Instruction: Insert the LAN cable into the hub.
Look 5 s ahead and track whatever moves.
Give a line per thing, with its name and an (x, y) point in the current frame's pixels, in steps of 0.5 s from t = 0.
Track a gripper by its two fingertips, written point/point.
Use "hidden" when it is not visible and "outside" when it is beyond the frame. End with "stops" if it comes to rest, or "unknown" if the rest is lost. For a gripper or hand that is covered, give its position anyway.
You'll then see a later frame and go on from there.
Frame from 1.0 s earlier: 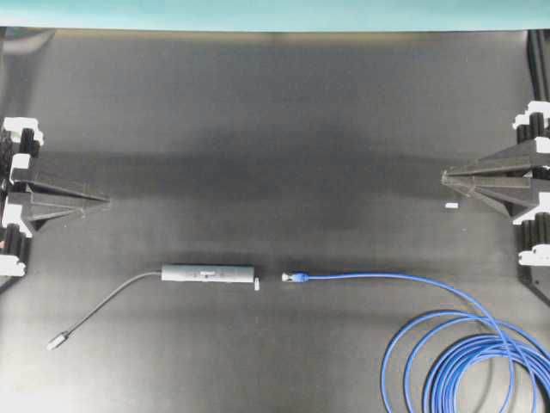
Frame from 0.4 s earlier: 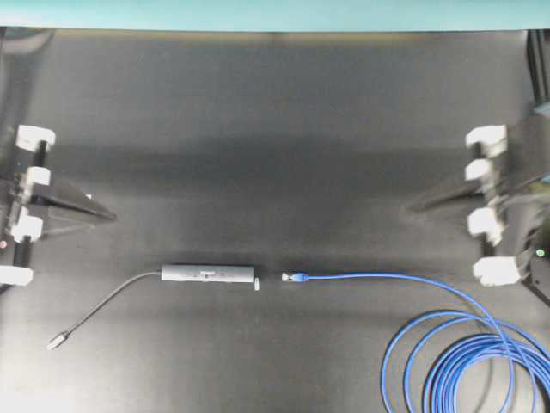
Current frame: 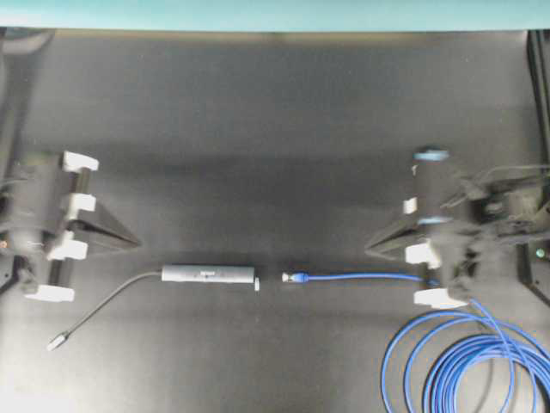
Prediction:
silver USB hub: (203, 274) (203, 274) (203, 274) (203, 274) (203, 274) (200, 269) (197, 264) (194, 264) (197, 269) (195, 268) (199, 263)
robot's left gripper: (156, 237)/(155, 243) (187, 232)/(179, 275) (199, 238)/(190, 290) (216, 244)/(210, 291) (226, 246)/(222, 291) (231, 267)/(229, 288) (232, 253)/(231, 272) (232, 252)/(231, 273) (236, 258)/(235, 279) (235, 258)/(234, 279) (238, 253)/(238, 274)
robot's right gripper: (363, 247)/(363, 239) (350, 282)/(347, 228) (338, 287)/(336, 229) (337, 289)/(336, 231) (339, 296)/(338, 238) (341, 300)/(340, 242) (340, 302)/(338, 247) (313, 306)/(313, 255) (301, 295)/(303, 250) (296, 281)/(297, 268) (280, 282)/(281, 268)

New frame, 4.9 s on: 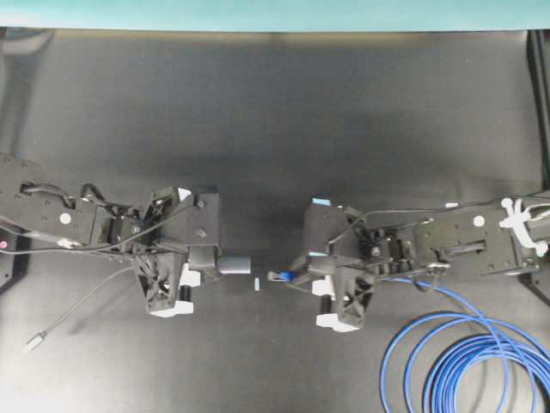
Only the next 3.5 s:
silver USB hub: (198, 263) (205, 263) (206, 263) (208, 264) (210, 265) (209, 265) stops
robot's left gripper: (237, 253)/(236, 273) (245, 254)/(244, 275) (246, 254)/(245, 275) (251, 255)/(250, 276) (256, 255)/(254, 276) (260, 255)/(258, 276) (255, 256)/(254, 277) (249, 256)/(248, 277)
robot's right gripper: (285, 282)/(286, 268) (271, 271)/(272, 257) (271, 273)/(272, 260) (268, 275)/(269, 261) (265, 276)/(266, 262) (262, 275)/(263, 261) (260, 275)/(261, 261) (262, 284)/(265, 248)

